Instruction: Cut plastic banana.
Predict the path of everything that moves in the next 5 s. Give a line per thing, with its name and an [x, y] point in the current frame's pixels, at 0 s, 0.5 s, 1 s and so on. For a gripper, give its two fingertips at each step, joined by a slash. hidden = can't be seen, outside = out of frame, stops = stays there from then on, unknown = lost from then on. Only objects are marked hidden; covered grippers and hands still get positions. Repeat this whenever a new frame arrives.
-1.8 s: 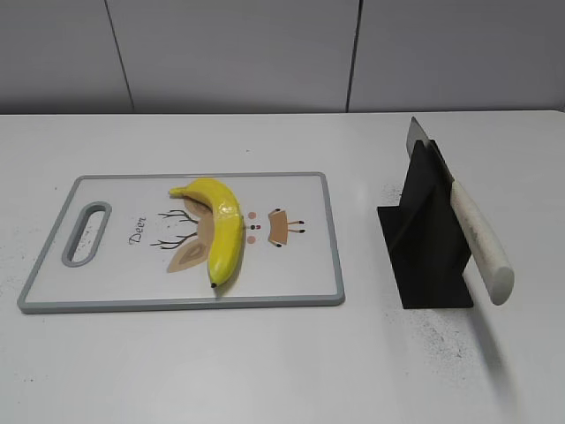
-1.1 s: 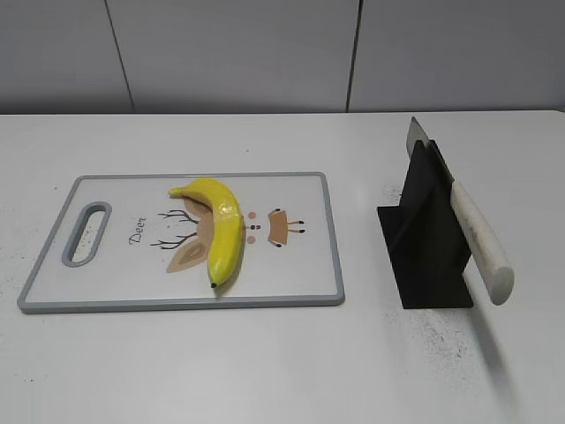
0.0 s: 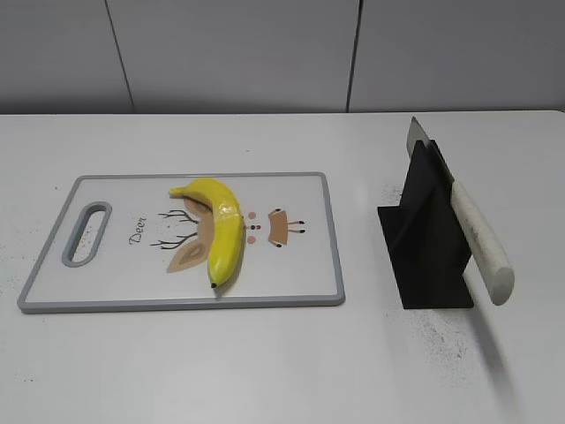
white-handled kitchen knife: [457, 205] [457, 205] [457, 205] [458, 205] [459, 205] [470, 194] [489, 146] [467, 70] [354, 98] [270, 126] [257, 134]
robot's left gripper: outside outside outside outside outside outside outside outside outside [127, 95]/[126, 141] [162, 161]/[161, 169]
robot's right gripper: outside outside outside [470, 233]/[530, 224] [457, 260]/[475, 257] [464, 242]/[482, 242] [493, 181]/[512, 182] [481, 103]/[496, 97] [404, 110]/[407, 98] [342, 133]/[339, 121] [329, 140]/[325, 129]

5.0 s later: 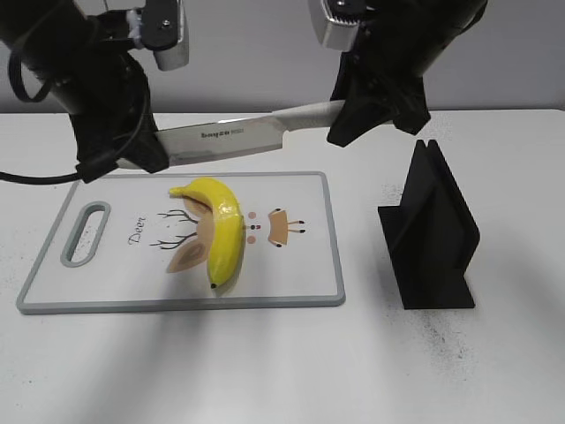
white-handled kitchen knife: [256, 134] [259, 184] [258, 192] [260, 139] [266, 97] [279, 96] [359, 65] [444, 111] [495, 155] [493, 173] [476, 198]
robot's left gripper: [163, 162]/[163, 166] [187, 194]/[187, 194] [195, 223]/[195, 223] [167, 145]/[167, 145] [162, 117]/[162, 120] [155, 51]/[174, 102] outside outside outside outside outside
robot's right gripper: [327, 140]/[324, 128] [323, 185]/[323, 175] [324, 224]/[323, 214] [338, 141]/[337, 129] [341, 122]/[340, 109] [339, 111]/[339, 99] [389, 92]/[400, 85] [462, 135]/[479, 134] [501, 203]/[519, 204] [497, 212]/[515, 213] [472, 240]/[489, 240]

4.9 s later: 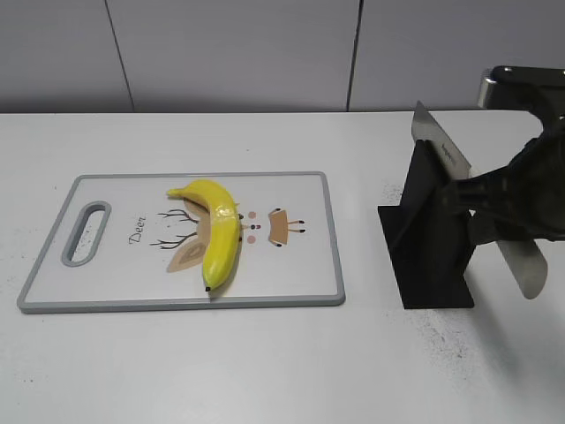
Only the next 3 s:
white-handled kitchen knife: [478, 196] [467, 208] [462, 212] stops
robot's right gripper: [474, 236]/[492, 237] [452, 245]/[494, 245] [456, 109]/[520, 92] outside outside stops

